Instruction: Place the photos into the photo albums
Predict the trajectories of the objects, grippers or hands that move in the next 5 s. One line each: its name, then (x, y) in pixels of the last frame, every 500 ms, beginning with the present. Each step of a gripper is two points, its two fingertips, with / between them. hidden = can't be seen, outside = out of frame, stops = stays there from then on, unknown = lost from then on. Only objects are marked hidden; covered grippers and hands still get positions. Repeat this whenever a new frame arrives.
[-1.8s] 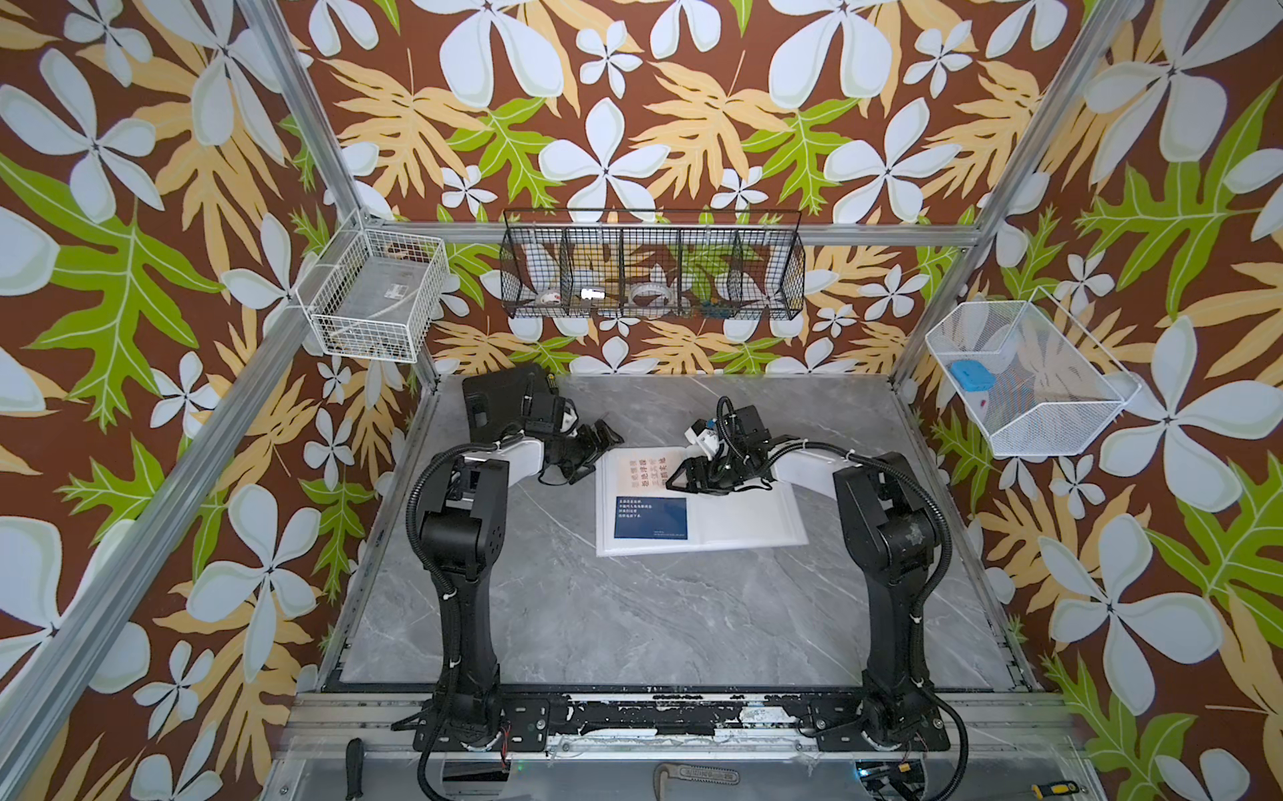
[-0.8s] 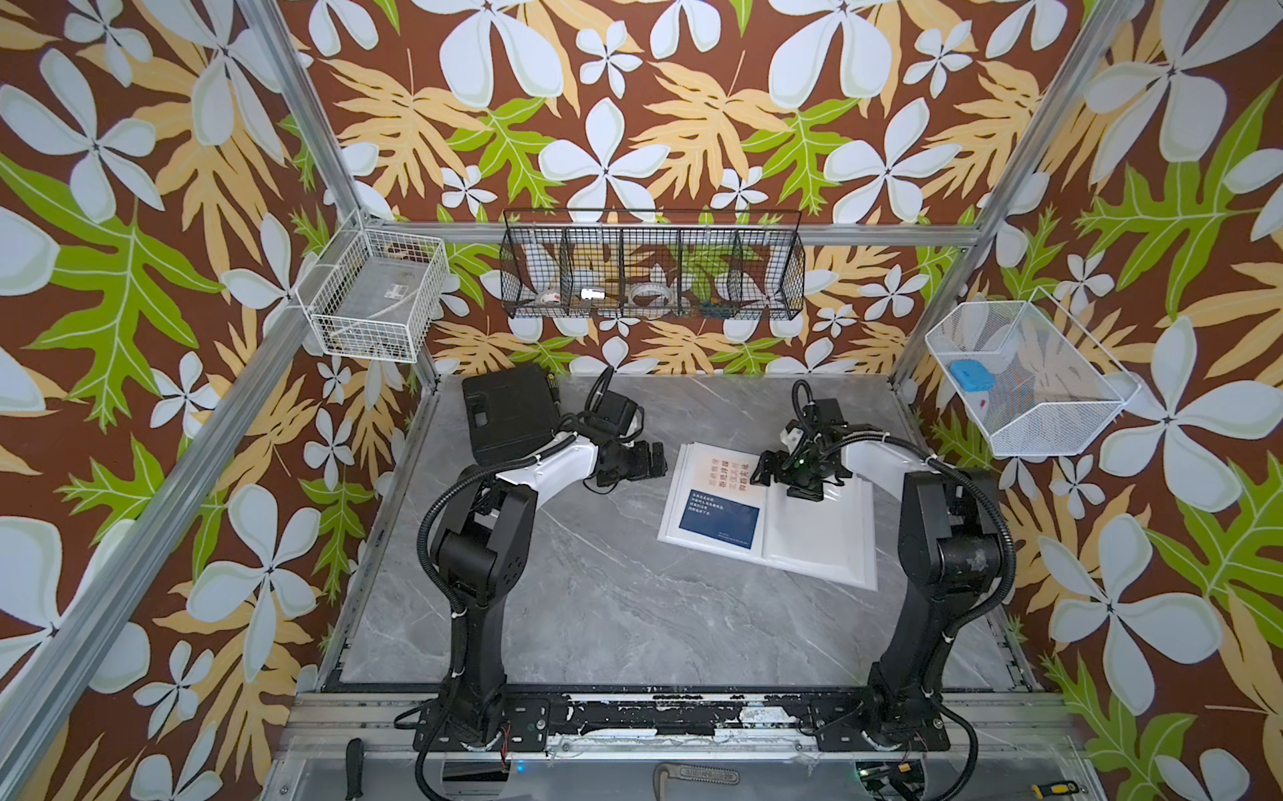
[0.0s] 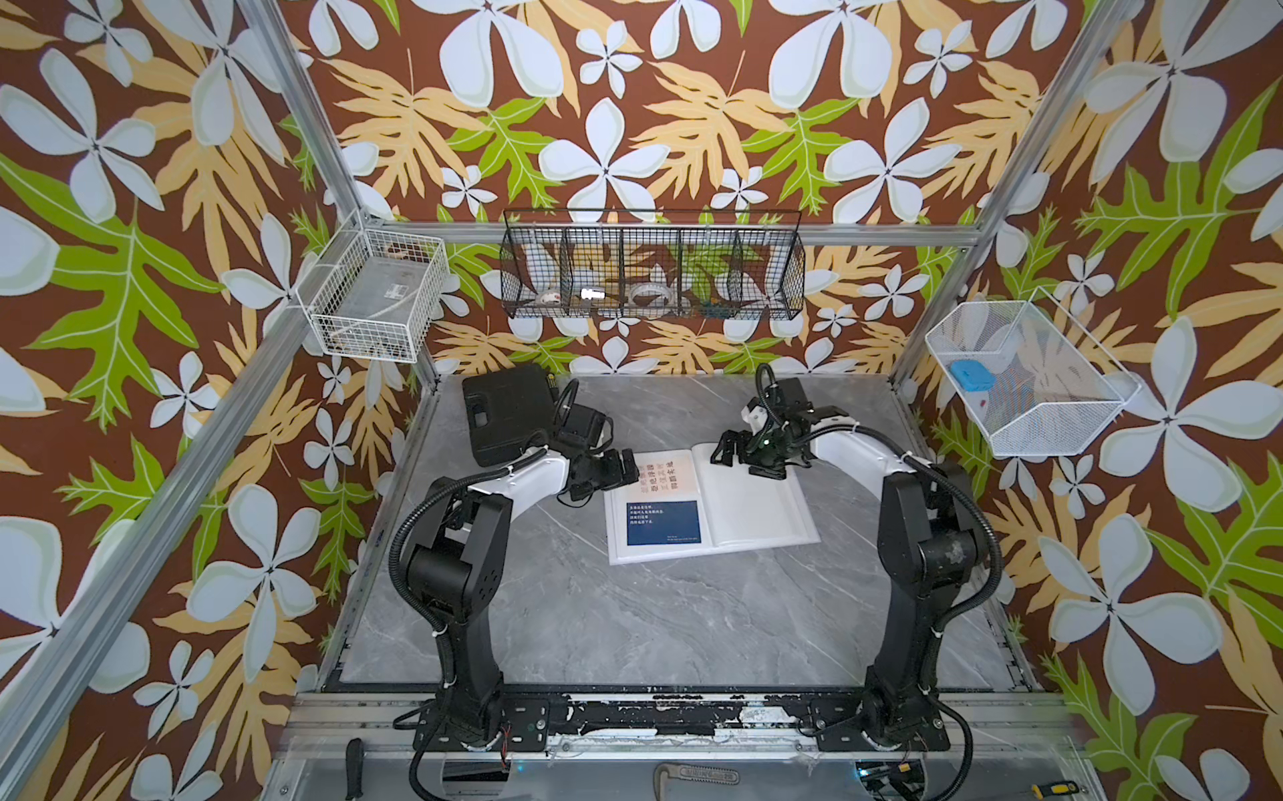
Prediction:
white photo album: (710, 501) (710, 501) (695, 499) (682, 498) (674, 497) (667, 498) (665, 503) (664, 505) (664, 505) (680, 505) (704, 503)
robot's left gripper: (598, 487)/(638, 473) (677, 477)/(717, 477) (682, 487)/(721, 486) (666, 484)/(703, 481) (665, 483)/(701, 479) (665, 484)/(700, 481) (667, 480)/(702, 476) (618, 459)/(657, 446) (561, 483)/(598, 463) (568, 503)/(603, 484) (597, 513)/(631, 494)
robot's right gripper: (711, 462)/(748, 472) (783, 487)/(819, 505) (767, 482)/(794, 496) (750, 487)/(766, 505) (753, 470)/(769, 490) (739, 458)/(763, 474) (734, 446)/(753, 464) (719, 447)/(746, 460) (647, 452)/(677, 457) (639, 464)/(669, 467) (658, 452)/(689, 452)

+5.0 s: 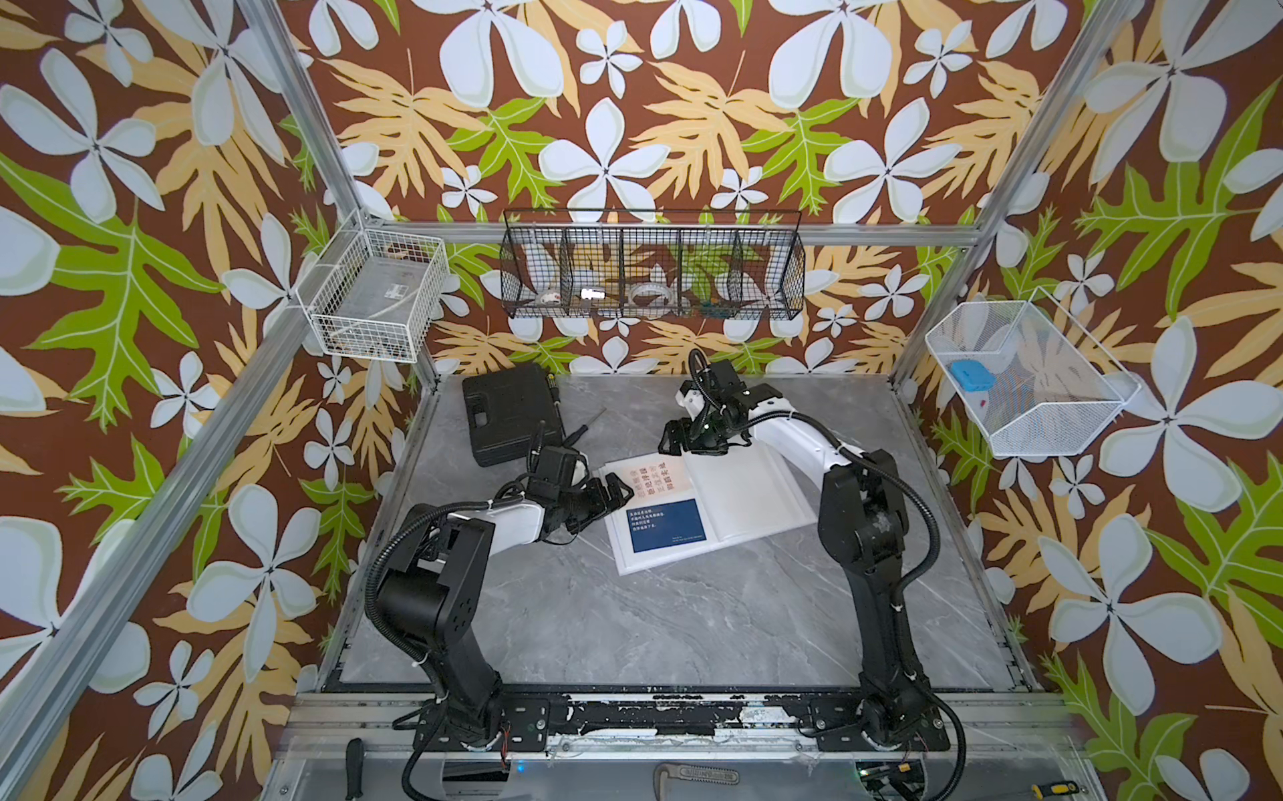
robot's left gripper: (597, 513)/(631, 494) (578, 486)/(614, 467) (580, 467)/(616, 456) (590, 469)/(624, 462) (589, 477)/(623, 468) stops
robot's right gripper: (658, 452)/(689, 452) (662, 482)/(695, 480) (664, 492)/(696, 490) (667, 493)/(697, 494) stops

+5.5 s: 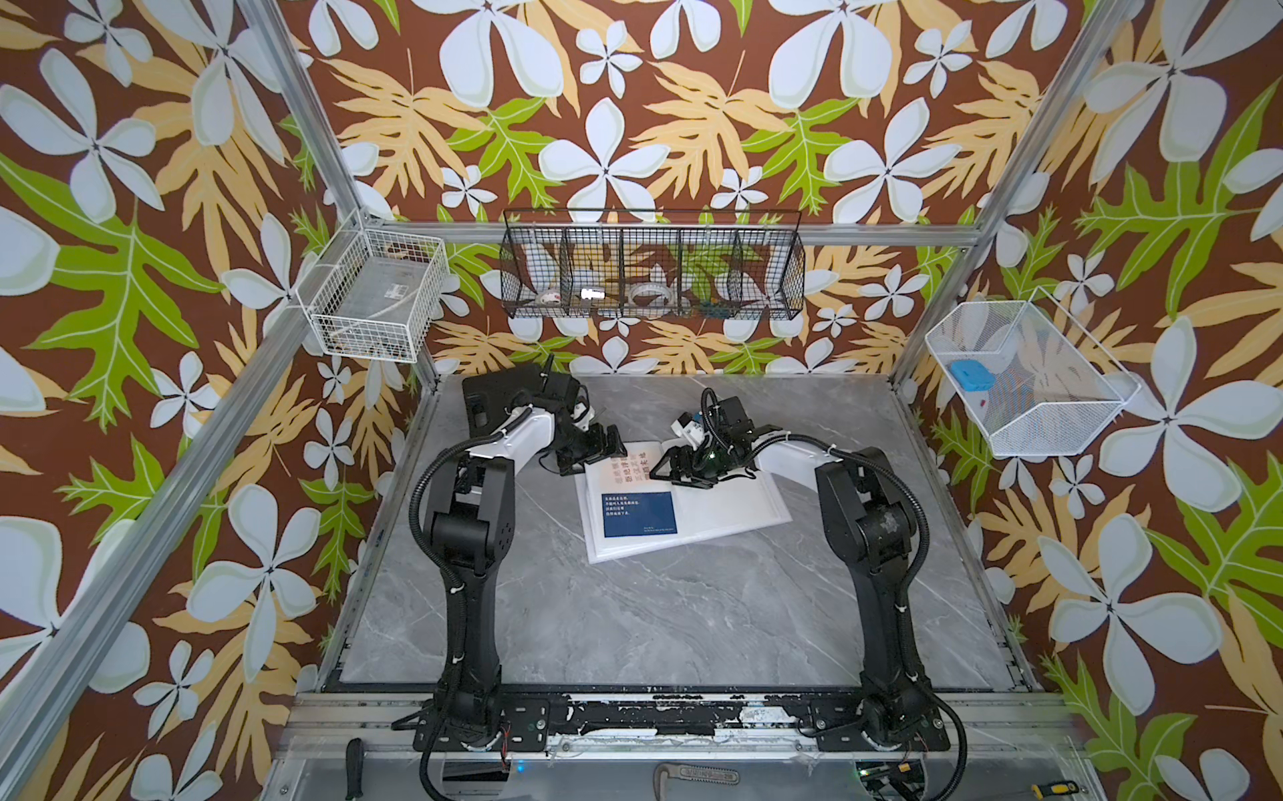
robot's left gripper: (592, 469)/(627, 454) (573, 450)/(610, 439) (571, 462)/(609, 455) (576, 465)/(613, 457) (581, 463)/(615, 451) (604, 464)/(629, 444) (560, 472)/(597, 456) (568, 471)/(604, 456) (579, 459)/(611, 445) (595, 468)/(625, 451) (574, 486)/(608, 464)

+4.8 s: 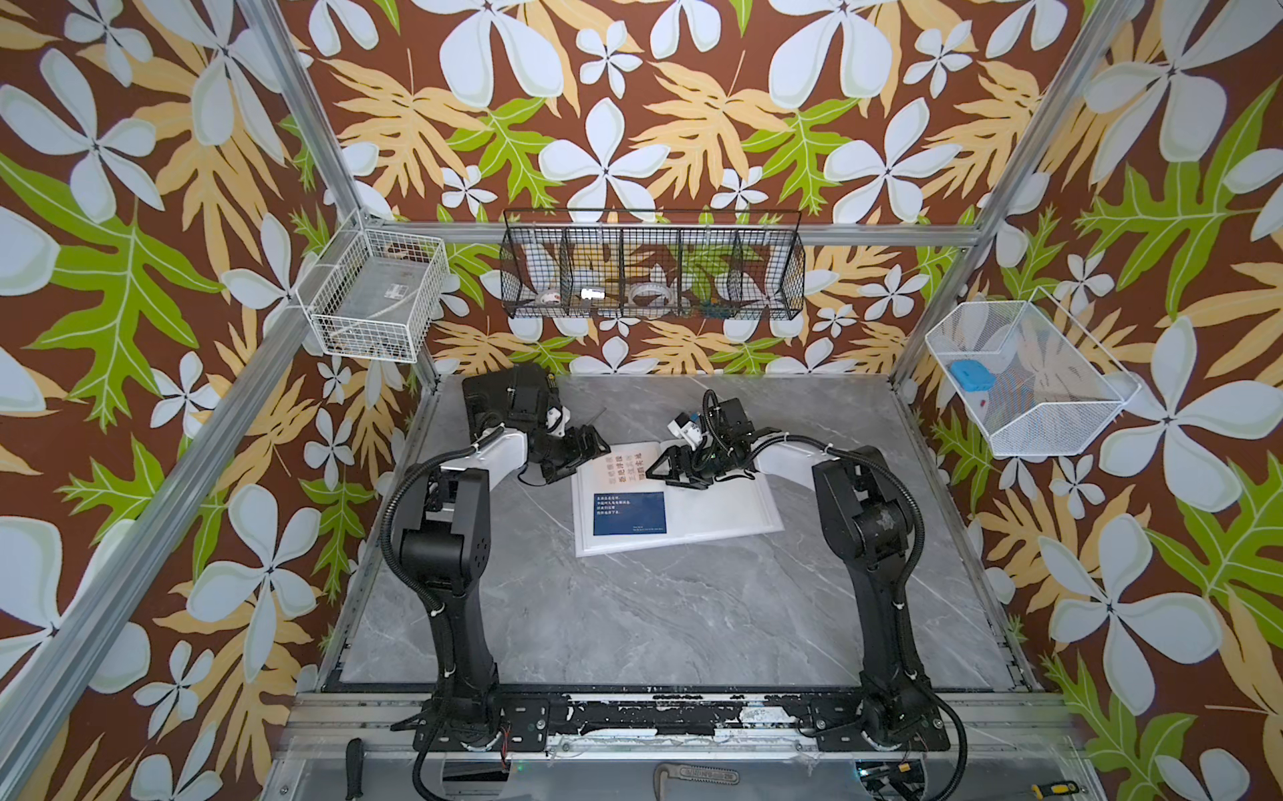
white photo album: (674, 493) (675, 493) (676, 493) (677, 490) (676, 487) (681, 485) (684, 489) (694, 489) (704, 482) (707, 473) (708, 470)
robot's left gripper: (577, 469)/(609, 450) (583, 496)/(619, 476) (589, 497)/(622, 477) (605, 481)/(618, 470) (622, 463)/(624, 461) (634, 454)/(636, 451) (640, 460)/(642, 457) (644, 458)/(647, 455) (615, 457)/(642, 428) (580, 518)/(609, 485) (594, 517)/(620, 487)
robot's right gripper: (650, 484)/(670, 491) (651, 484)/(672, 492) (652, 484)/(672, 492) (653, 484)/(673, 492) (671, 482)/(702, 483) (668, 546)/(699, 510) (649, 532)/(684, 496) (671, 508)/(696, 491) (682, 488)/(687, 486) (693, 483)/(696, 482) (694, 464)/(697, 463)

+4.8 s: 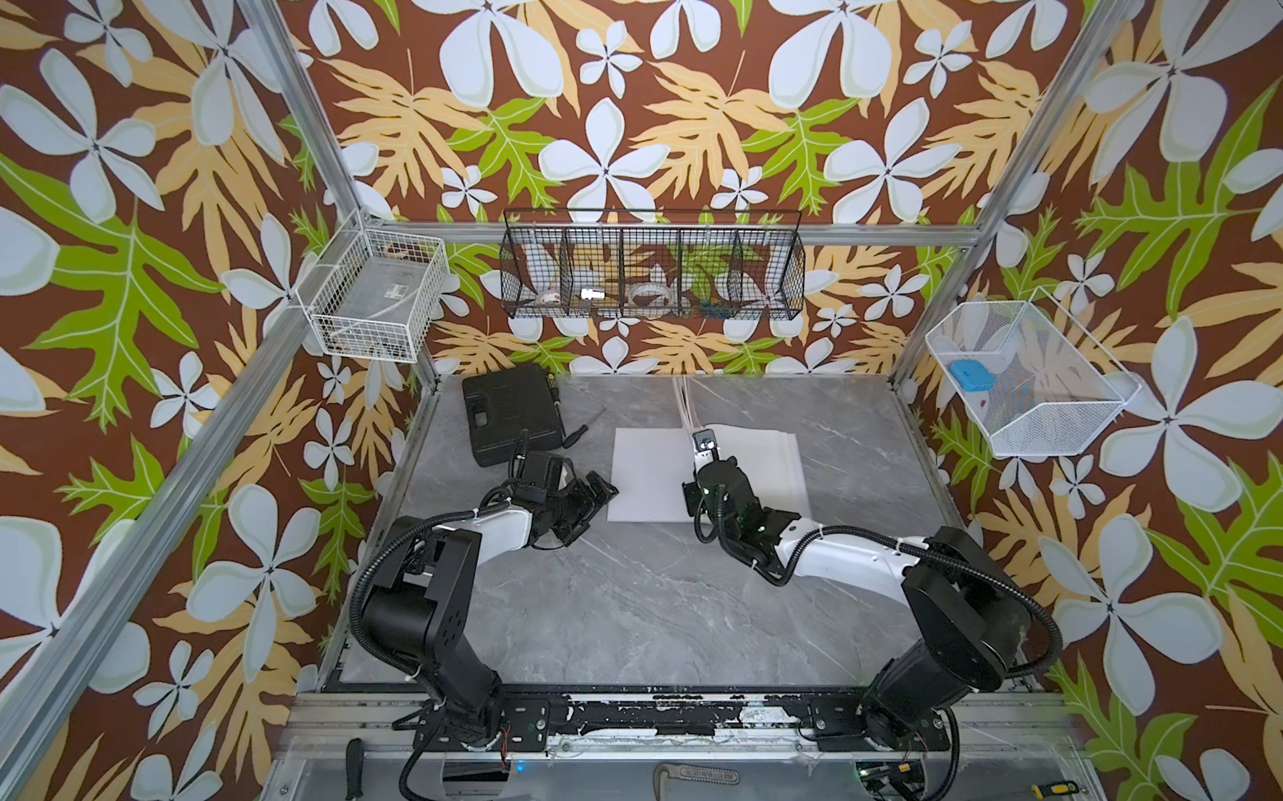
white photo album: (708, 469) (708, 470) (708, 467) (706, 460) (702, 447) (720, 441) (738, 438) (748, 437) stops
robot's left gripper: (588, 523)/(615, 491) (597, 510)/(623, 481) (612, 506)/(631, 483) (629, 479)/(631, 477) (626, 441)/(628, 441) (677, 428)/(719, 423) (726, 441)/(773, 451) (696, 438)/(744, 452) (492, 496)/(540, 477) (474, 516)/(526, 506) (464, 496)/(516, 481)
robot's right gripper: (697, 466)/(700, 465) (697, 460)/(701, 460) (698, 457)/(701, 457) (702, 463)/(705, 463) (712, 453)/(746, 454) (769, 452)/(802, 463) (787, 436)/(819, 449) (780, 421)/(810, 431) (830, 484)/(879, 495) stops

